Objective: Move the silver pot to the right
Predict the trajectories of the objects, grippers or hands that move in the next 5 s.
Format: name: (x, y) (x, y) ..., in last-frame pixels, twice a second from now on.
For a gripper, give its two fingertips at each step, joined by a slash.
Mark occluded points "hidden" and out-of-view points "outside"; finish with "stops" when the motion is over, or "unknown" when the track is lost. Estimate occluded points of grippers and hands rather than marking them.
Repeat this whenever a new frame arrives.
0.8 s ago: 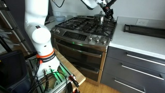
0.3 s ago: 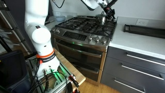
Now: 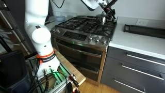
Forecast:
gripper: (115, 19)/(114, 20) (116, 19)/(114, 20) (116, 18)/(115, 19) (116, 18)/(115, 19) (115, 19)/(113, 20) (115, 16)/(112, 19) (113, 14)/(108, 18) (110, 14)/(105, 18) (106, 12)/(102, 15) (102, 6)/(100, 9) (98, 3)/(97, 5)

